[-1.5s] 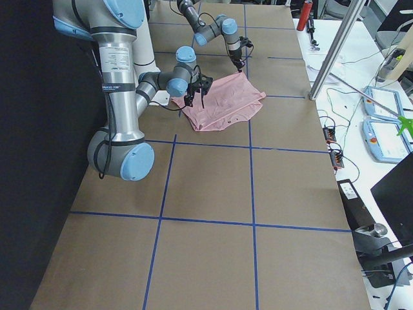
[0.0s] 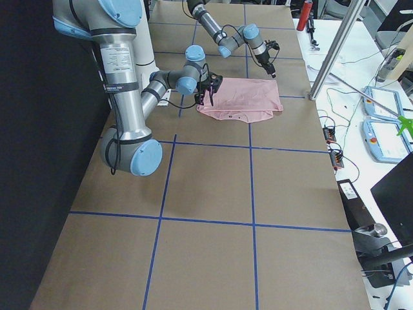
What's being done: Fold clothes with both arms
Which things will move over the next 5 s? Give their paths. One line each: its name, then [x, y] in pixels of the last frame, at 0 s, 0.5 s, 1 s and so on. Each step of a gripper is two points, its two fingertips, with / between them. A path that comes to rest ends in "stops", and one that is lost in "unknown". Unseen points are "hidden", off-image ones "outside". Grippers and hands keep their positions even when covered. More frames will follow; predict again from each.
robot's left gripper: [270, 75]/[274, 78] [245, 64]/[252, 69] [208, 68]/[216, 73] [199, 74]/[207, 79] [197, 75]/[205, 80] [196, 76]/[203, 81] [197, 78]/[201, 81] [199, 79]/[199, 79] [201, 77]/[201, 77] stops
robot's right gripper: [209, 92]/[202, 105] [210, 92]/[203, 105] [210, 91]/[204, 104] [210, 92]/[204, 104] [211, 91]/[204, 104] [211, 91]/[204, 104] [211, 91]/[205, 104] [212, 91]/[205, 104] [209, 93]/[202, 106] [206, 101]/[198, 111] [208, 106]/[200, 116]

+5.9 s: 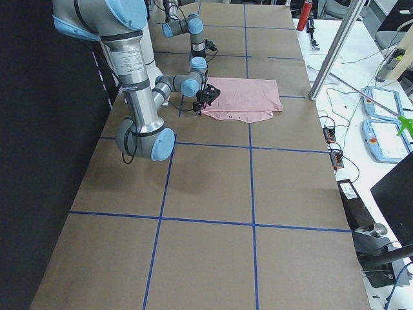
robot's left gripper: [202, 76]/[202, 76] [202, 76]/[202, 76] [202, 76]/[202, 76] [202, 76]/[202, 76] [202, 75]/[202, 75] [193, 67]/[193, 67] [183, 61]/[183, 61] [202, 60]/[202, 60] [216, 66]/[216, 66] [231, 66]/[231, 66] [254, 67]/[257, 68]
robot's right gripper: [209, 106]/[200, 115] [208, 107]/[200, 115] [206, 109]/[202, 113] [205, 110]/[204, 111] [205, 106]/[205, 107] [197, 98]/[197, 99] [189, 95]/[189, 96] [203, 92]/[203, 93] [224, 94]/[224, 95] [242, 96]/[242, 97] [265, 101]/[263, 104]

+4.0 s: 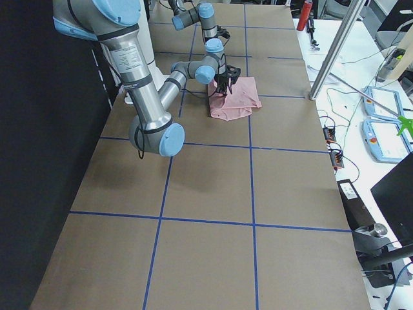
pink T-shirt: [233, 97] [237, 97] [240, 98] stops
robot's left gripper: [216, 66]/[216, 66] [232, 66]/[232, 66] [255, 67]/[257, 68] [256, 59]/[263, 63] [256, 41]/[261, 45] [256, 7]/[256, 14] outside outside/[237, 0] outside/[236, 1] stops
robot's right gripper: [225, 94]/[224, 95] [243, 96]/[242, 97] [265, 101]/[264, 105] [279, 98]/[273, 110] [289, 110]/[287, 123] [282, 148]/[287, 165] [254, 180]/[261, 202] [243, 184]/[249, 206] [233, 192]/[237, 214] [229, 193]/[232, 215] [234, 192]/[236, 214]

